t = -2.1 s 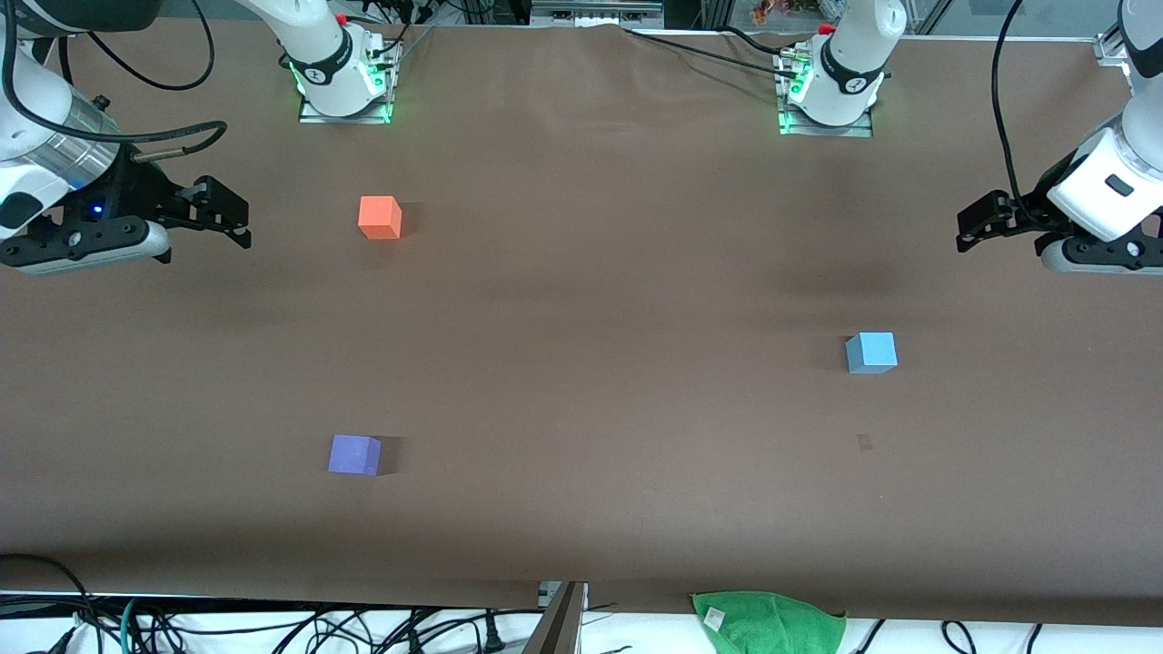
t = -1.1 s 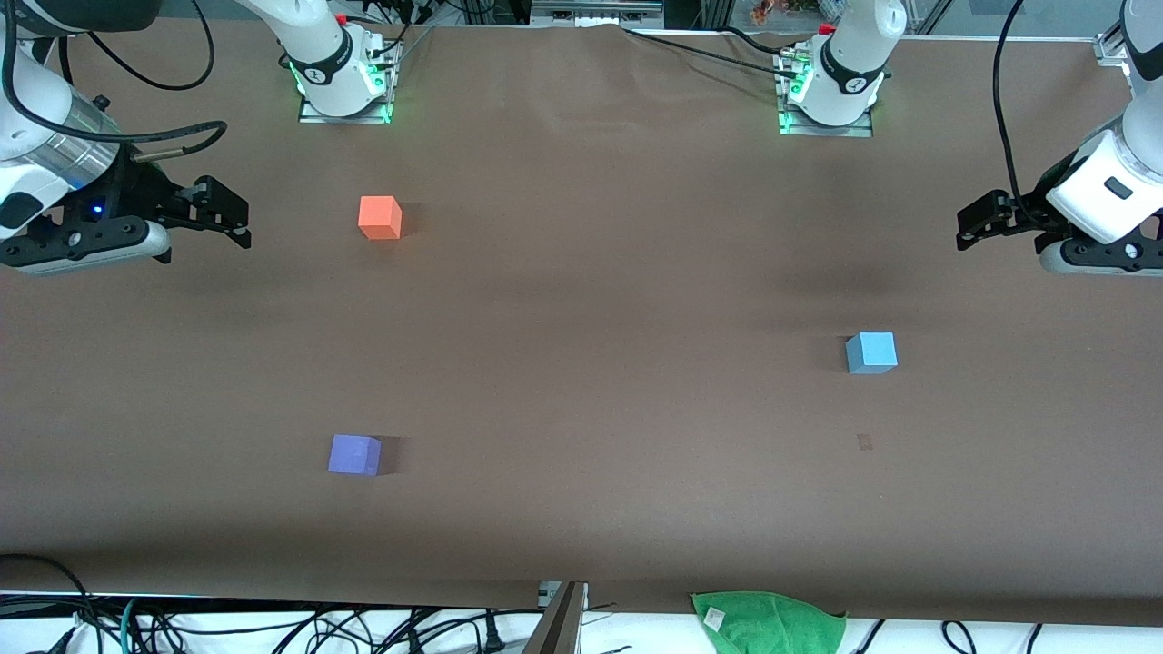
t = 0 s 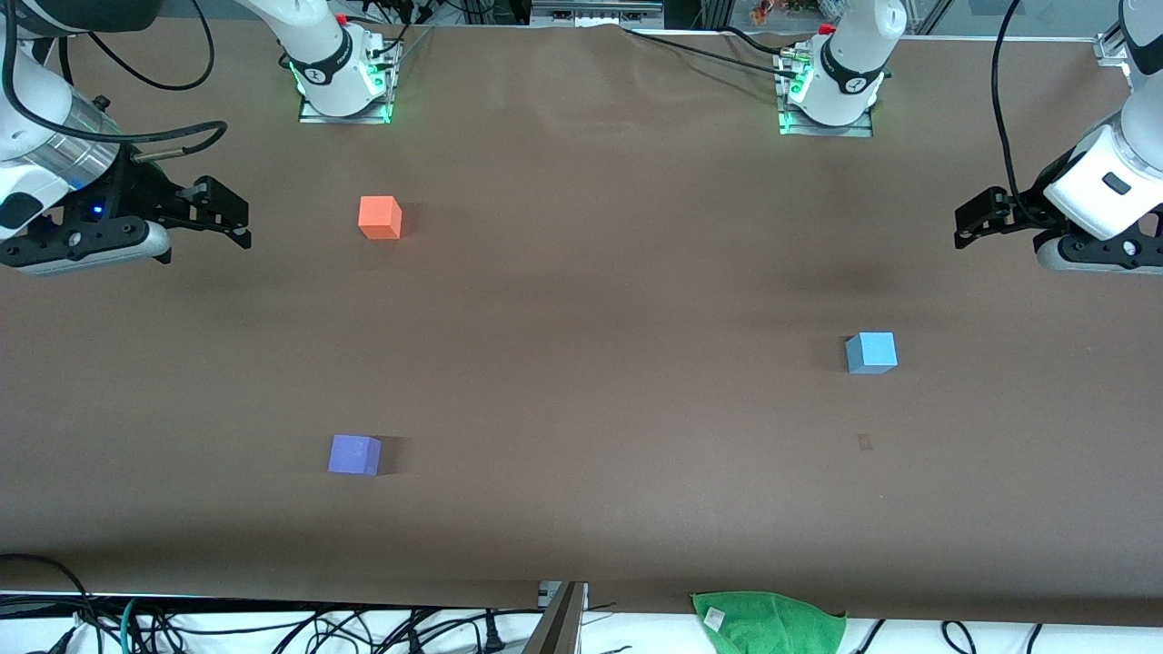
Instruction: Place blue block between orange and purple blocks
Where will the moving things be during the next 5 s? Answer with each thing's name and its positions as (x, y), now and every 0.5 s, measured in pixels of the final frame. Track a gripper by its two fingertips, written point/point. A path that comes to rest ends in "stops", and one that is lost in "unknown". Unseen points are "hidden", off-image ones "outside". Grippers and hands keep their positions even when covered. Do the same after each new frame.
light blue block: (872, 352) (872, 352) (872, 352) (872, 352) (872, 352) (872, 354) (870, 358) (838, 352) (711, 324) (603, 309) (585, 316)
robot's left gripper: (960, 241)/(1033, 245) (957, 238)/(1029, 242) (930, 262)/(996, 265) (890, 355)/(947, 357) (860, 358)/(910, 360) (848, 345)/(896, 348) (855, 350)/(883, 352) (850, 348)/(881, 353) (693, 307)/(724, 315) (575, 294)/(602, 299) (569, 309)/(606, 315)

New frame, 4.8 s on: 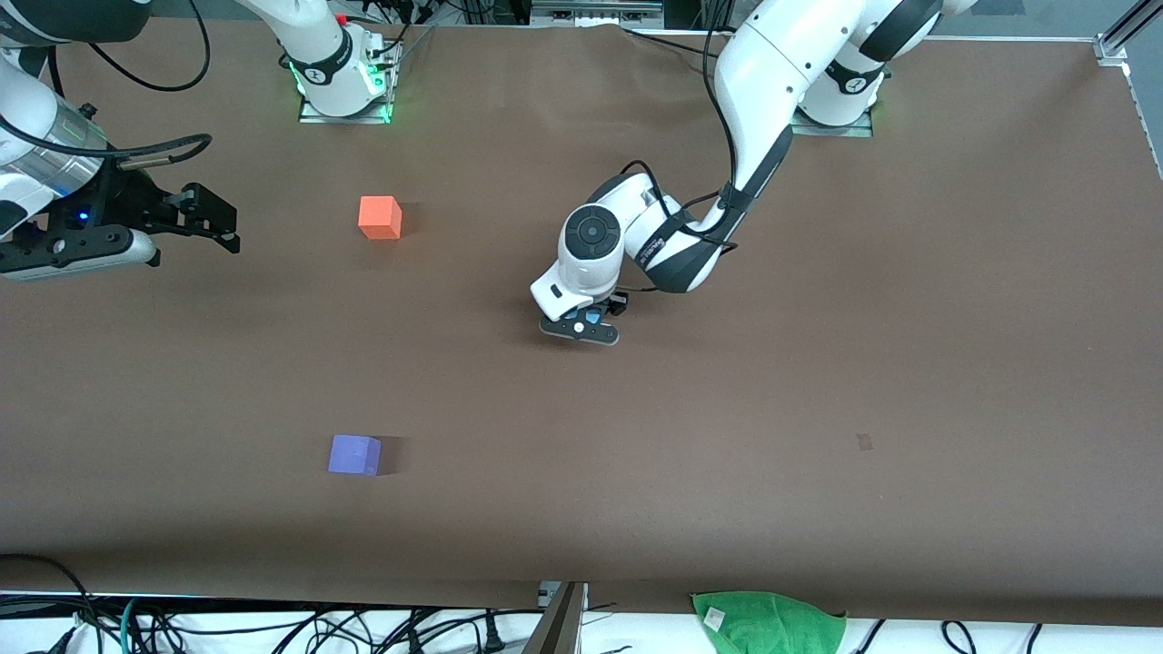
light blue block: (585, 316) hidden (585, 316) (585, 316) (585, 316) (585, 316) (586, 318) (581, 332) (451, 343) (372, 327) (366, 331)
robot's left gripper: (571, 305)/(598, 310) (595, 305)/(646, 310) (727, 303)/(791, 298) (877, 313)/(949, 315) (962, 264)/(1040, 274) (970, 230)/(1045, 240) (969, 240)/(1044, 245) stops
robot's right gripper: (162, 260)/(234, 248) (162, 260)/(234, 248) (184, 273)/(253, 262) (287, 289)/(348, 271) (417, 307)/(473, 305) (536, 313)/(585, 320) (567, 311)/(613, 317) (568, 325)/(596, 328) (435, 346)/(466, 345) (349, 322)/(377, 320) (350, 326)/(376, 323)

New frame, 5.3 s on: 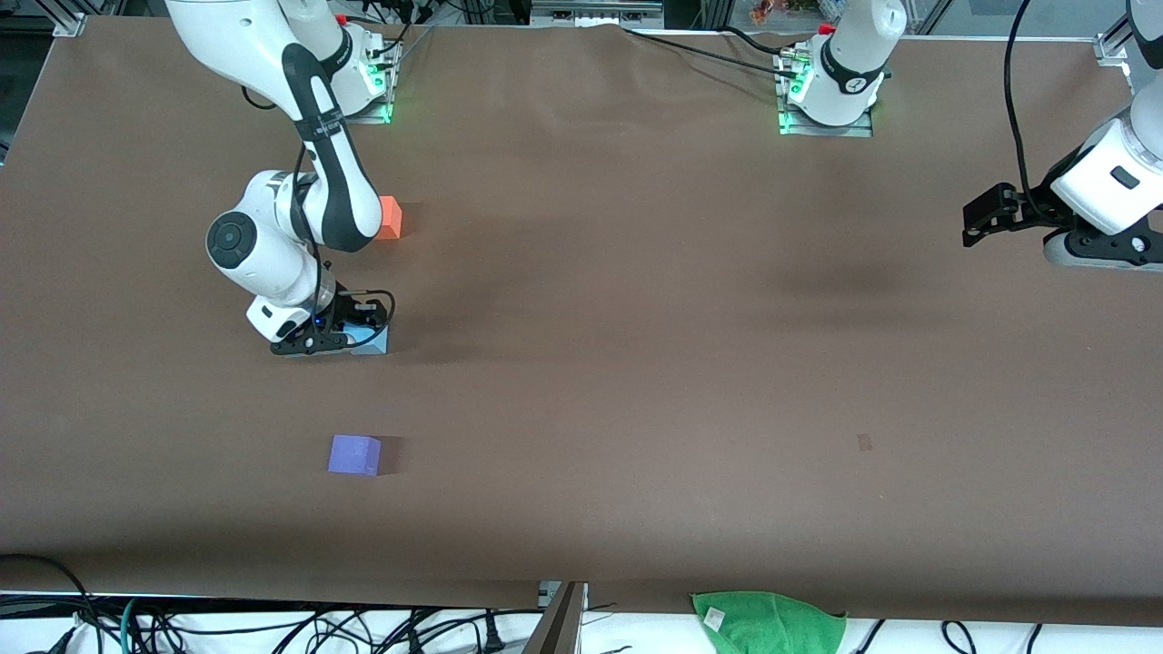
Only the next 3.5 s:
robot's right gripper: (351, 331)/(377, 328) (355, 330)/(382, 328) (356, 329)/(401, 323) (343, 308)/(388, 298) (288, 297)/(339, 279) (192, 260)/(254, 243) (138, 211)/(205, 196) (131, 219)/(202, 206)

